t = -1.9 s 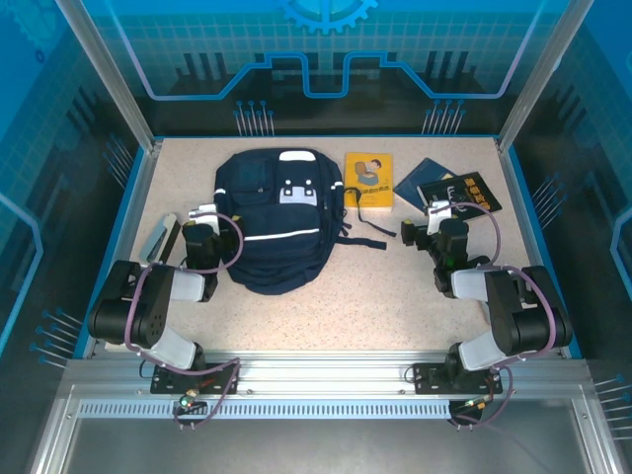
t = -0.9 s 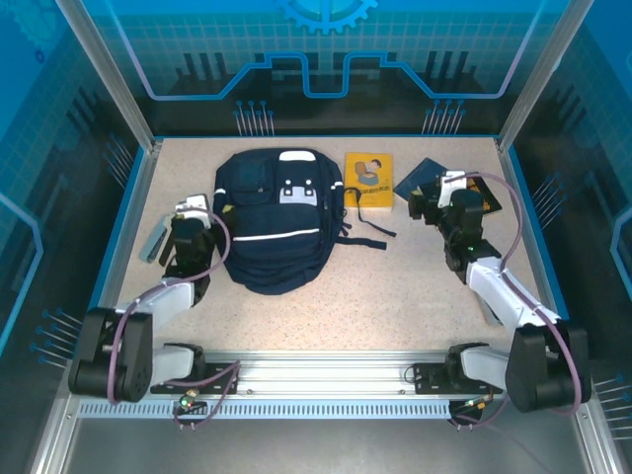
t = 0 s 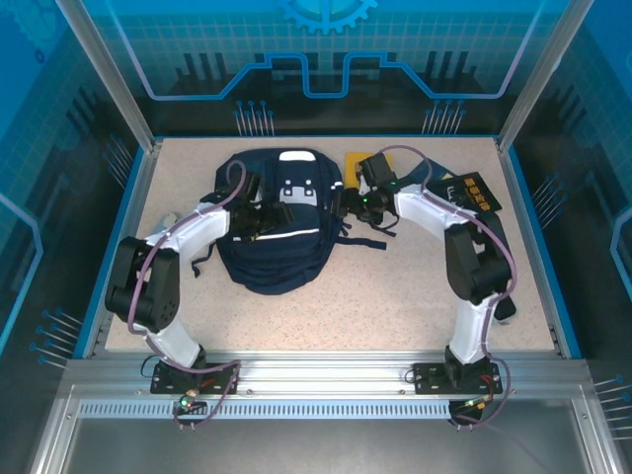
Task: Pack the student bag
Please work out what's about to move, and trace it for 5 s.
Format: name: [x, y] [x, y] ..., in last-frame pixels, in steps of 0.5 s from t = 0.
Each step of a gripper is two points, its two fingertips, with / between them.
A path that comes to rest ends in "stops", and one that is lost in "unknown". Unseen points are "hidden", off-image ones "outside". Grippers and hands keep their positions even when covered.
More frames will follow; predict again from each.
navy backpack: [279, 219] [276, 219] [270, 218] [265, 217] [263, 215] [262, 212] [270, 212] [273, 215] stops
robot's left gripper: [260, 233]/[286, 221] [248, 238]/[271, 226] [244, 237]/[271, 232] [276, 247]/[291, 254] [276, 245]/[285, 252] [279, 234]/[281, 236] [274, 213]/[276, 214] stops
robot's right gripper: [337, 211]/[359, 217] [324, 220]/[337, 225] [320, 226]/[340, 232] [348, 236]/[369, 244] [348, 234]/[367, 242] [340, 236]/[359, 238] [327, 232]/[339, 228] [325, 226]/[332, 222] [322, 220]/[330, 215] [322, 221]/[326, 217] [320, 224]/[325, 219]

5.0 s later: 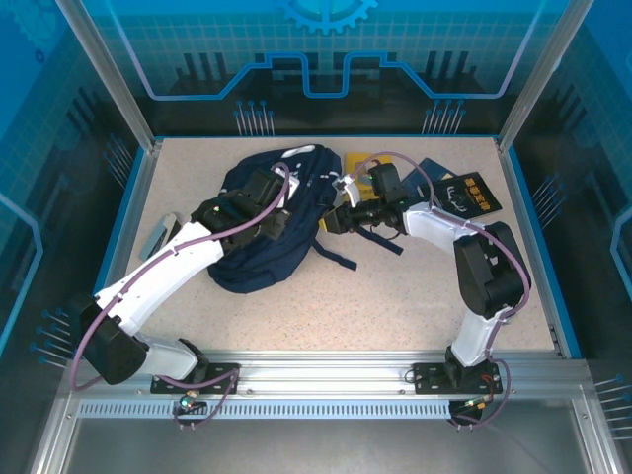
robot's left gripper: [273, 209]/[275, 210] [273, 209]/[275, 210] [288, 207]/[289, 208] [303, 207]/[305, 207] [307, 217]/[308, 217] [308, 215]/[309, 215] [296, 212]/[307, 214] [267, 239]/[288, 235] [283, 263]/[297, 261] [282, 261]/[292, 258] [286, 259]/[289, 258]
robot's right gripper: [320, 224]/[325, 220] [326, 224]/[326, 224] [322, 240]/[322, 240] [311, 261]/[311, 261] [341, 230]/[355, 232] [323, 231]/[334, 238] [314, 235]/[314, 235] [303, 226]/[303, 226] [298, 222]/[298, 222] [295, 225]/[295, 225] [295, 227]/[295, 227]

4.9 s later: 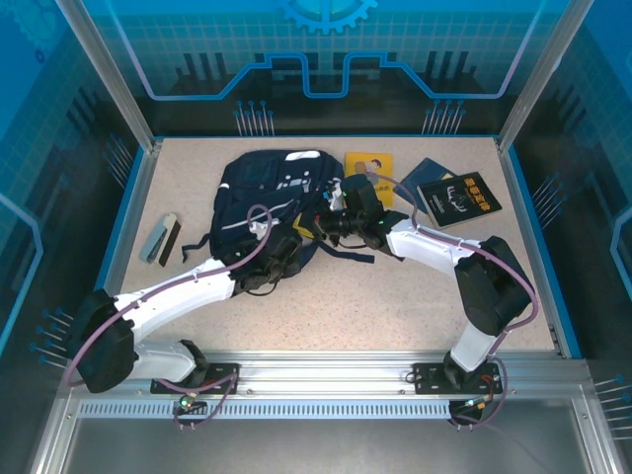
navy backpack: [275, 213] [275, 214] [294, 213] [297, 214] [302, 219] [303, 223] [302, 222] [305, 219] [308, 216] [307, 213] [304, 211]
robot's left gripper: [285, 260]/[291, 259] [285, 256]/[286, 256] [266, 257]/[267, 257] [269, 261]/[270, 261] [295, 270]/[296, 270] [313, 281]/[314, 281] [306, 276]/[307, 276] [276, 275]/[277, 275] [262, 259]/[263, 259] [254, 249]/[254, 249] [237, 237]/[238, 237]
robot's right gripper: [295, 226]/[295, 226] [305, 230]/[305, 230] [331, 230]/[331, 230] [340, 232]/[340, 232] [358, 222]/[375, 235] [339, 253]/[351, 264] [345, 260]/[345, 260] [354, 259]/[354, 259] [361, 249]/[361, 249] [361, 247]/[361, 247] [341, 247]/[341, 247]

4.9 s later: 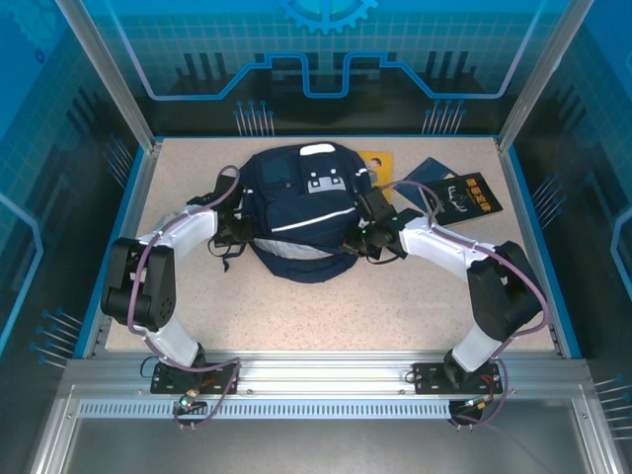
navy backpack: [305, 211] [299, 212] [294, 212] stops
robot's left gripper: [240, 238]/[240, 238] [199, 225]/[221, 217] [184, 226]/[219, 209] [189, 238]/[224, 222] [192, 240]/[227, 225] [194, 241]/[228, 227] [197, 242]/[231, 227] [199, 244]/[232, 228] [199, 244]/[232, 228] [201, 243]/[234, 227] [222, 236]/[250, 222]
robot's right gripper: [346, 247]/[346, 247] [313, 243]/[328, 248] [358, 199]/[379, 206] [372, 196]/[387, 202] [376, 201]/[388, 205] [394, 227]/[406, 231] [383, 200]/[401, 207] [376, 201]/[391, 207] [382, 203]/[382, 203] [397, 224]/[397, 224] [389, 221]/[404, 226]

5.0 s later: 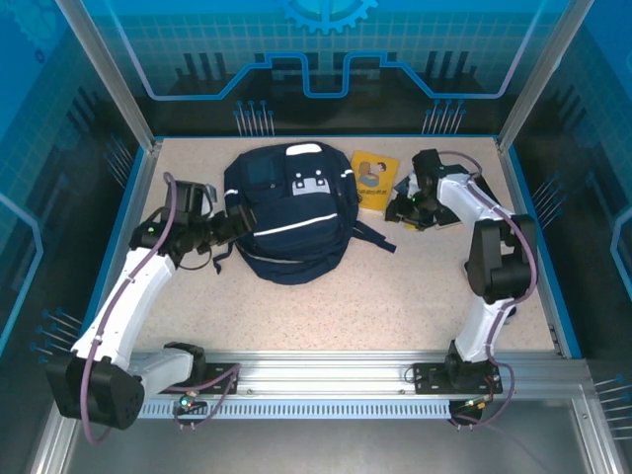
navy backpack: [291, 212] [282, 211] [272, 209] stops
yellow book: [371, 182] [370, 182] [368, 183] [367, 183] [367, 188] [367, 192] [367, 192] [367, 191] [369, 193] [376, 207] [370, 256]
robot's left gripper: [221, 236]/[250, 222] [274, 231]/[292, 223] [247, 229]/[261, 219] [230, 230]/[247, 217] [232, 225]/[252, 211] [260, 223]/[280, 212] [281, 226]/[303, 216] [278, 225]/[300, 215] [276, 226]/[299, 216] [277, 223]/[300, 214] [290, 232]/[313, 223]
robot's right gripper: [390, 222]/[404, 227] [377, 198]/[391, 205] [376, 205]/[385, 209] [384, 209]/[384, 209] [380, 213]/[380, 213] [402, 241]/[405, 242] [358, 186]/[379, 190] [337, 190]/[354, 190] [336, 191]/[357, 191] [351, 216]/[367, 214] [345, 262]/[362, 261]

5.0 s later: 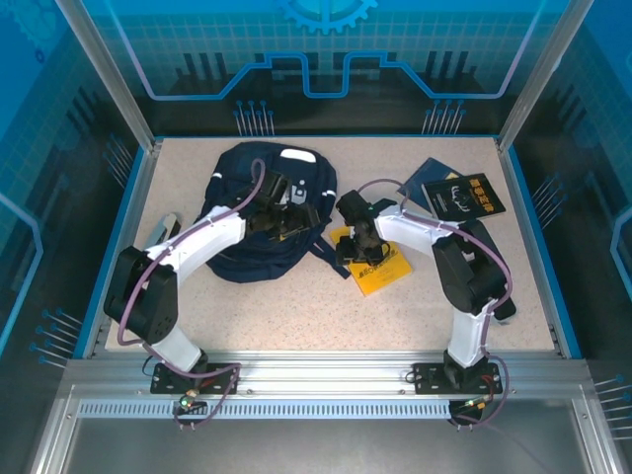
yellow book: [370, 256] [372, 256] [372, 259] [372, 262] [371, 259] [366, 246] [357, 238] [354, 232] [347, 220] [352, 191] [347, 191]
robot's left gripper: [291, 233]/[313, 223] [331, 261]/[349, 251] [346, 281]/[360, 273] [344, 288]/[354, 283] [345, 287]/[350, 285] [324, 265]/[347, 249] [333, 265]/[349, 243] [339, 247]/[342, 242] [331, 231]/[333, 227] [337, 202]/[338, 198] [329, 207]/[332, 191]
robot's right gripper: [345, 262]/[363, 262] [384, 239]/[404, 241] [384, 257]/[399, 259] [383, 270]/[396, 272] [387, 266]/[388, 266] [384, 245]/[384, 246] [372, 233]/[372, 233] [373, 235]/[376, 238] [370, 218]/[383, 241] [366, 193]/[369, 204] [362, 192]/[363, 195]

